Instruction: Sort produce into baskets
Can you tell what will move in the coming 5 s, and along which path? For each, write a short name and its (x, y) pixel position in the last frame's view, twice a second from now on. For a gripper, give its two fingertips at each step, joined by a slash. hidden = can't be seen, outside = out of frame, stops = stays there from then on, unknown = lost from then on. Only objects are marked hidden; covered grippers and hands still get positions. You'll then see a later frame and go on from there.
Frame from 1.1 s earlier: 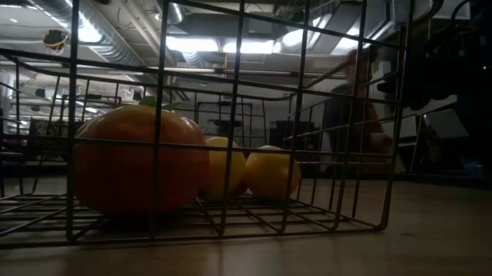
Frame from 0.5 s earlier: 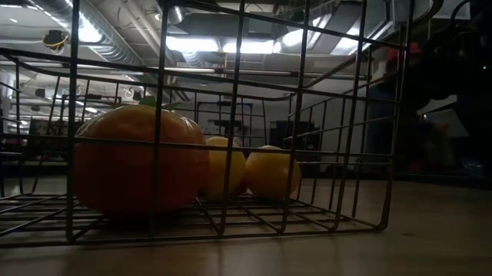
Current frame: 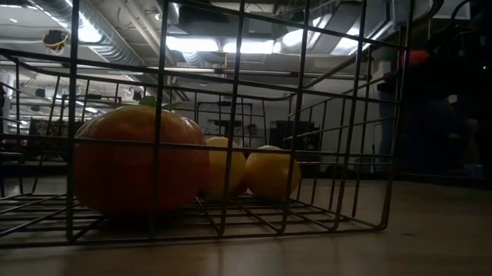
black robot gripper: outside outside outside (146, 12)/(103, 43) (133, 24)/(92, 60) (133, 47)/(94, 85) (136, 68)/(95, 98) (136, 70)/(95, 97) (136, 68)/(96, 94) (133, 63)/(98, 90) (129, 60)/(100, 89)

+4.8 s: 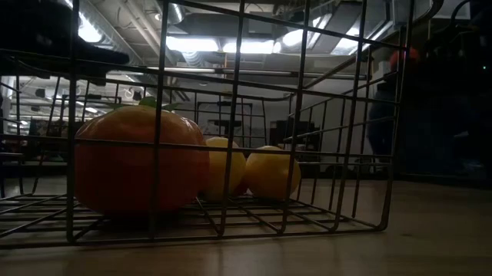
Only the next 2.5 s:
black robot gripper: (129, 57)/(100, 86) (129, 63)/(99, 93) (129, 64)/(98, 97) stops

